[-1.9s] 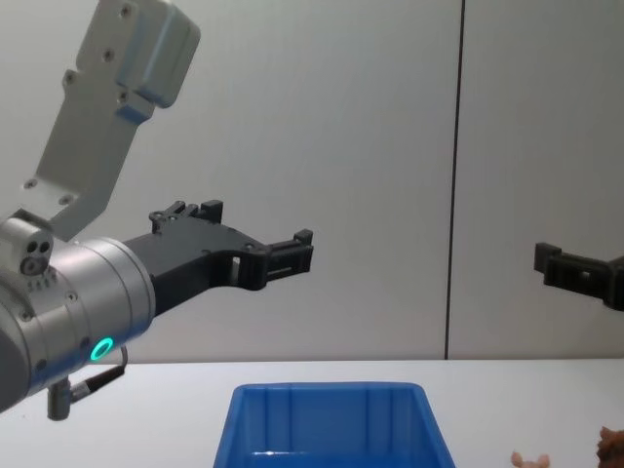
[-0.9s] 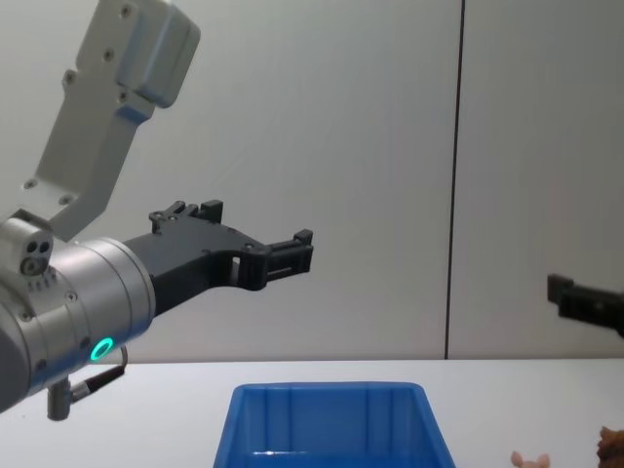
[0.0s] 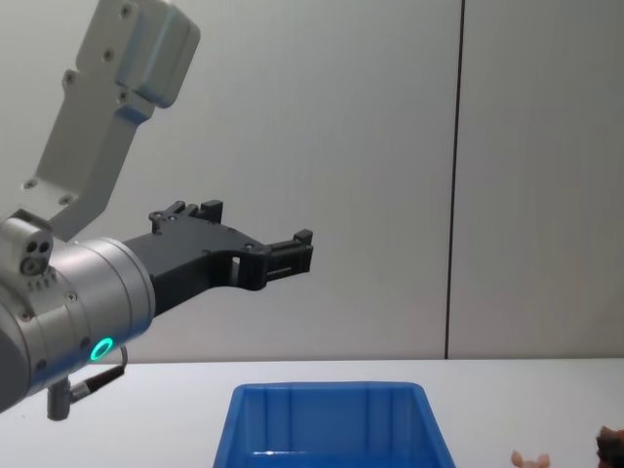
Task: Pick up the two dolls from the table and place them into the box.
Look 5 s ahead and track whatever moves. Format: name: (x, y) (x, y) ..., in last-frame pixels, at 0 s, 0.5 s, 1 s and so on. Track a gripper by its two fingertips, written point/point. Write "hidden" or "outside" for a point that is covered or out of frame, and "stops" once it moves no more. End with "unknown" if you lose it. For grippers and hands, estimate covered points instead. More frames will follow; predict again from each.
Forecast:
brown toy lion: (622, 466) (622, 466) (622, 466) (609, 466) (598, 433) (589, 351) (514, 298) (414, 341) (337, 466) hidden hidden
right gripper: (604, 447)/(622, 406) outside outside outside outside (588, 371)/(622, 358) (518, 319)/(553, 303) (426, 348)/(460, 325) (371, 405)/(417, 370) (419, 414)/(484, 368) (486, 452)/(553, 408)

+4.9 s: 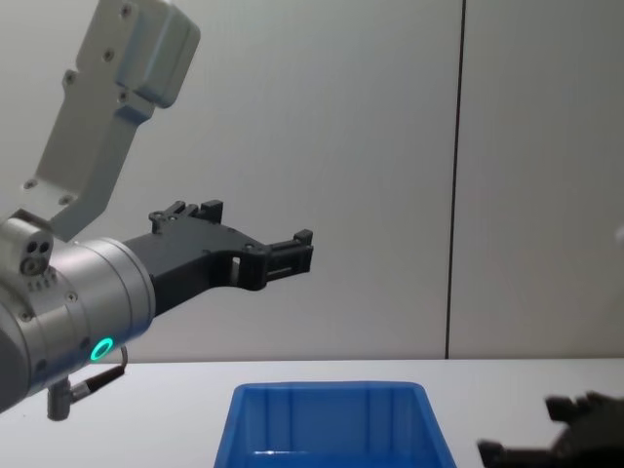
pink toy pig: hidden hidden (542, 466) (542, 466) (552, 466) (542, 433) (486, 393) (408, 381) hidden hidden hidden
left gripper: (214, 210)/(305, 240) (214, 210)/(305, 240) (214, 210)/(305, 240) (214, 210)/(305, 240) (214, 210)/(305, 240) (214, 210)/(305, 240) (214, 210)/(305, 240) (214, 210)/(305, 240) (214, 210)/(305, 240) (210, 213)/(302, 243) (193, 228)/(286, 261)
right gripper: (486, 452)/(553, 408) outside outside outside outside outside (479, 423)/(524, 404) (404, 414)/(450, 388) (405, 415)/(463, 377) (414, 416)/(481, 369) (458, 418)/(524, 372)

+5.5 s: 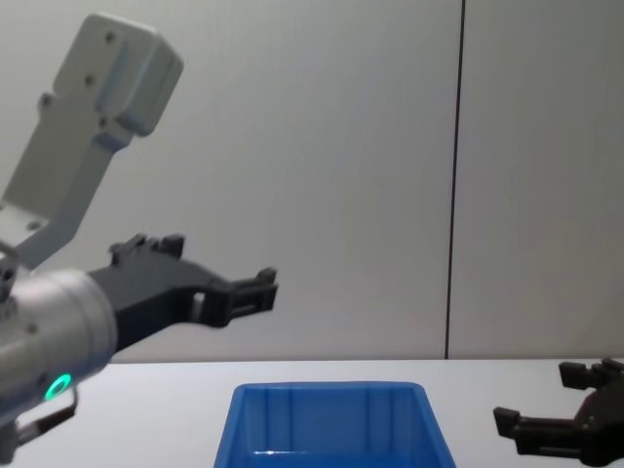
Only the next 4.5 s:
small round blue object: hidden hidden hidden hidden hidden hidden hidden hidden (161, 403) (210, 344)
left gripper: (175, 244)/(269, 278) (117, 320)/(214, 352) (69, 392)/(167, 422) (64, 441)/(155, 463) (60, 466)/(148, 466) outside outside outside (152, 373)/(177, 383) (202, 315)/(224, 325)

